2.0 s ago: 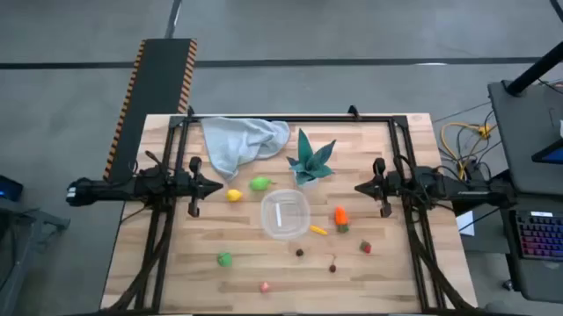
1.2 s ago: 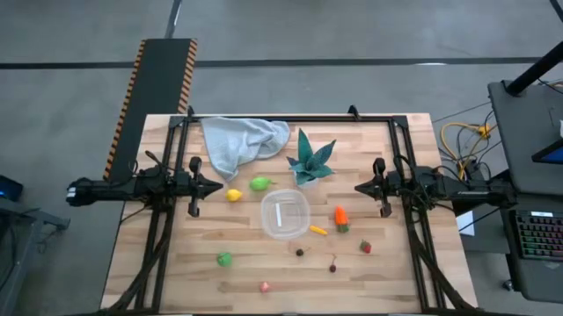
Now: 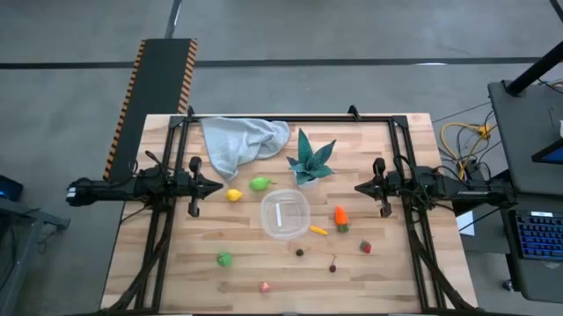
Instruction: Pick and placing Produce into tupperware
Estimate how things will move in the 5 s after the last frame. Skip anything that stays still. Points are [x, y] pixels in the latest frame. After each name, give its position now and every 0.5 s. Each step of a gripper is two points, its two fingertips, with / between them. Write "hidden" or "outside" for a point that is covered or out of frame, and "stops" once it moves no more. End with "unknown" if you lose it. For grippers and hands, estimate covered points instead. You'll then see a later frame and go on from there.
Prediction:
robot's right gripper: [354, 188]/[354, 188] [354, 188]/[354, 188] [354, 188]/[354, 188] [354, 188]/[354, 188] [354, 188]/[354, 188] [354, 188]/[354, 188] [354, 188]/[354, 188] [356, 186]/[356, 186] [375, 209]/[367, 196] [346, 198]/[349, 180] [340, 201]/[350, 187]

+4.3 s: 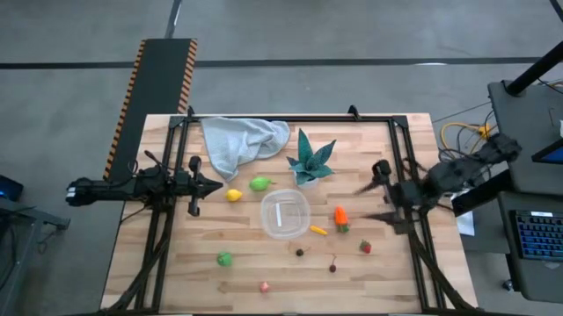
orange toy carrot: [341, 219] [341, 219] [341, 219] [341, 219] [341, 219] [341, 219] [341, 219] [341, 219] [340, 219] [320, 217] hidden
robot's right gripper: [360, 217]/[354, 196] [337, 202]/[345, 186] [341, 205]/[351, 194] [338, 213]/[350, 205] [332, 221]/[344, 214] [335, 222]/[347, 216] [338, 221]/[345, 218] [339, 222]/[344, 219] [335, 224]/[340, 221] [321, 224]/[326, 220] [292, 214]/[296, 208]

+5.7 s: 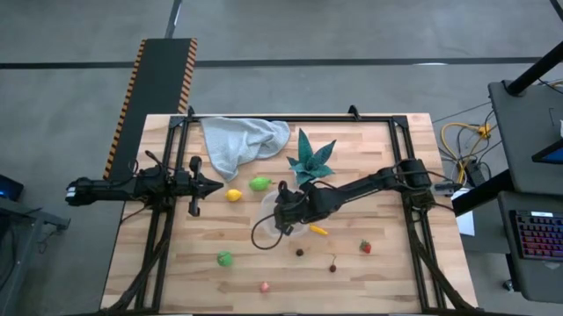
yellow toy corn: [318, 230] [318, 230] [318, 230] hidden [318, 230] [318, 230] [319, 226] [312, 226] [303, 223] [294, 212] [293, 216]
robot's right gripper: [286, 208]/[289, 203] [285, 208]/[291, 200] [286, 217]/[291, 207] [312, 238]/[316, 226] [317, 234]/[321, 224] [317, 234]/[320, 225] [320, 230]/[321, 229] [320, 232]/[320, 232] [302, 225]/[302, 225] [293, 217]/[293, 217] [292, 220]/[292, 220]

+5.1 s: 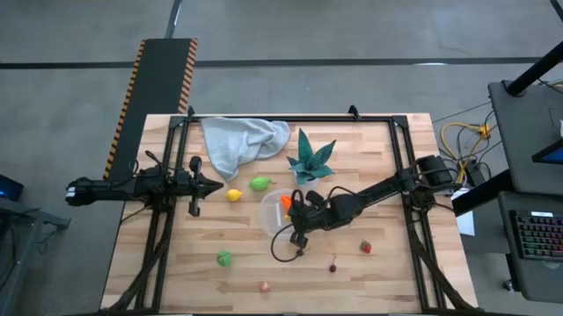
robot's right gripper: [292, 221]/[293, 220] [289, 224]/[292, 217] [322, 227]/[327, 219] [353, 245]/[359, 238] [360, 243]/[367, 237] [359, 242]/[366, 237] [361, 241]/[366, 238] [360, 239]/[360, 239] [319, 220]/[319, 220] [290, 208]/[290, 208] [289, 213]/[289, 213]

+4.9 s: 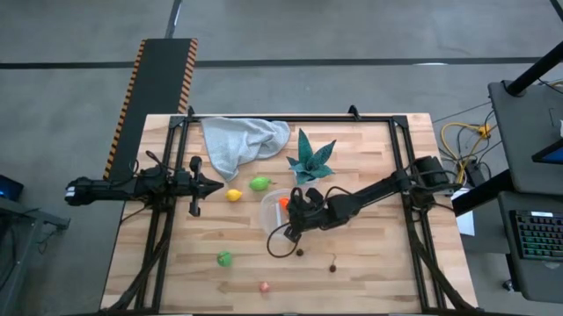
dark toy blackberry: [300, 253] hidden hidden hidden hidden hidden hidden [295, 249] [294, 249] [288, 237] [283, 226]
robot's right gripper: [289, 213]/[289, 213] [283, 221]/[286, 216] [298, 258]/[298, 248] [300, 262]/[301, 248] [300, 259]/[302, 245] [299, 257]/[301, 244] [300, 254]/[301, 248] [301, 253]/[301, 252] [300, 252]/[300, 252] [295, 250]/[295, 250] [289, 221]/[289, 221]

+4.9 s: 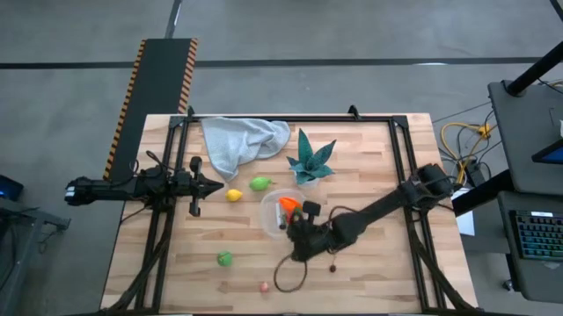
robot's right gripper: [289, 227]/[289, 227] [291, 217]/[291, 217] [292, 218]/[292, 217] [292, 221]/[293, 217] [314, 262]/[316, 253] [325, 275]/[326, 266] [332, 275]/[334, 266] [332, 273]/[334, 264] stops

